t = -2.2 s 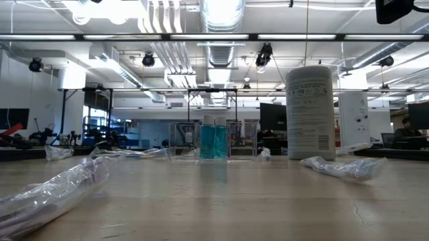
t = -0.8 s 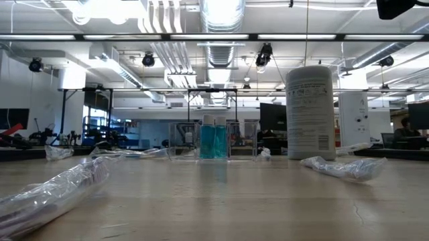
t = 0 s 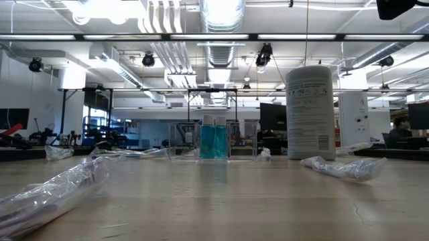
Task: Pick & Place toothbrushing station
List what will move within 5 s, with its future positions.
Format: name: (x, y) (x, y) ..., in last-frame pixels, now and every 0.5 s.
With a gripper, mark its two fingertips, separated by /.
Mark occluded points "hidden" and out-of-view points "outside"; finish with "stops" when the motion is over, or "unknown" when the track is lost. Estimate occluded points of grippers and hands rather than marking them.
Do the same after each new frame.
robot's left gripper: outside outside (166, 1)/(166, 0) outside outside (193, 10)/(193, 9) (199, 16)/(199, 16) (192, 29)/(192, 29) (196, 40)/(196, 40) (195, 50)/(195, 50) (192, 27)/(192, 27)
robot's right gripper: outside (378, 36)/(378, 36) (358, 42)/(358, 42) (359, 45)/(359, 45) (367, 41)/(367, 41) (389, 1)/(389, 1) outside outside outside outside outside

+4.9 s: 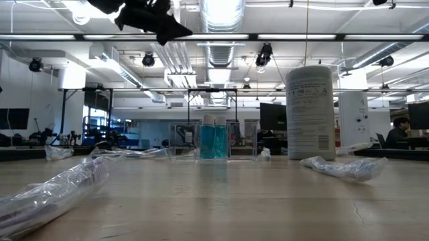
plastic-wrapped purple toothbrush: (48, 199) (48, 199) (48, 199) (48, 199) (48, 199) (48, 199) (56, 197) (64, 195) stops
robot's left gripper: (192, 30)/(192, 30) (194, 16)/(194, 16) (195, 1)/(195, 1) outside outside outside outside (162, 5)/(163, 5) (161, 10)/(161, 10) (159, 2)/(159, 2) (156, 1)/(156, 1)

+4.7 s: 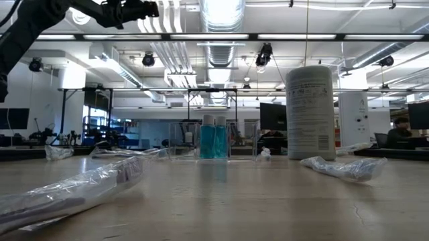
robot's left gripper: (158, 0)/(158, 0) (156, 2)/(157, 2) (159, 6)/(159, 6) (164, 6)/(164, 6) (201, 8)/(201, 8) (221, 8)/(221, 8) (224, 17)/(224, 17) (232, 40)/(232, 40) (245, 55)/(245, 54) (259, 53)/(260, 47) (256, 75)/(256, 75)
robot's right gripper: outside outside outside outside outside outside outside outside (352, 31)/(352, 31) (373, 48)/(373, 48) (370, 89)/(370, 89)

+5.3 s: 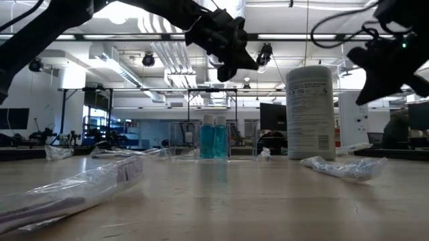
white wipes canister: (310, 112) (310, 112) (301, 114) (285, 114) (268, 114) stops
robot's left gripper: (255, 66)/(255, 65) (244, 51)/(244, 51) (236, 55)/(236, 55) (231, 59)/(231, 59) (228, 55)/(228, 54) (219, 33)/(219, 33) (216, 32)/(216, 31) (212, 27)/(212, 26) (210, 20)/(210, 20) stops
robot's right gripper: (359, 106)/(359, 106) (348, 122)/(348, 122) (323, 129)/(323, 129) (288, 139)/(288, 139) (303, 93)/(303, 93) (309, 97)/(317, 102) (298, 102)/(311, 109) (293, 95)/(306, 102) (299, 104)/(312, 110) (305, 113)/(317, 118) (307, 122)/(317, 125)

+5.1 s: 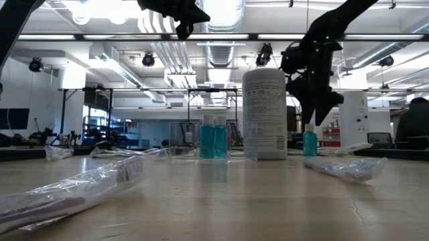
white wipes canister: (265, 114) (265, 114) (265, 114) (265, 114) (256, 114) (252, 114) stops
small blue mouthwash bottle: (310, 141) (310, 141) (302, 146) (288, 154) (287, 153) (289, 153) (290, 153) (290, 132) (294, 72) (294, 18) (290, 5)
robot's left gripper: (208, 17)/(208, 16) (208, 17)/(208, 16) (208, 16)/(208, 15) (208, 16)/(208, 16) (206, 18)/(206, 17) (206, 18)/(206, 18) (206, 19)/(206, 18) (206, 18)/(206, 18) (206, 18)/(206, 17) outside (223, 18)/(223, 17)
robot's right gripper: (307, 125)/(317, 127) (307, 128)/(313, 129) (307, 120)/(308, 120) (301, 113)/(301, 114) (288, 139)/(299, 143) (283, 155)/(298, 158) (291, 160)/(295, 160) (292, 141)/(294, 141) (296, 70)/(298, 70) (293, 5)/(293, 9) (280, 13)/(279, 16)

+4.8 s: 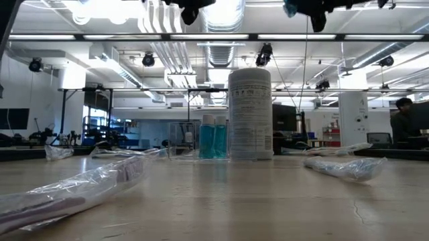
small blue mouthwash bottle: (290, 5) hidden hidden hidden hidden (219, 17) (218, 44) (219, 56) (220, 61) stops
robot's left gripper: (216, 1)/(216, 0) (221, 10)/(220, 10) outside outside outside (148, 11)/(145, 6) (186, 27)/(181, 17) (202, 38)/(196, 31) (211, 47)/(206, 41) (214, 44)/(210, 39) (216, 52)/(212, 48)
robot's right gripper: (286, 4)/(286, 7) (279, 3)/(277, 6) outside outside outside (216, 31)/(218, 33) (218, 59)/(220, 60) (221, 68)/(222, 68) (221, 72)/(223, 72) stops

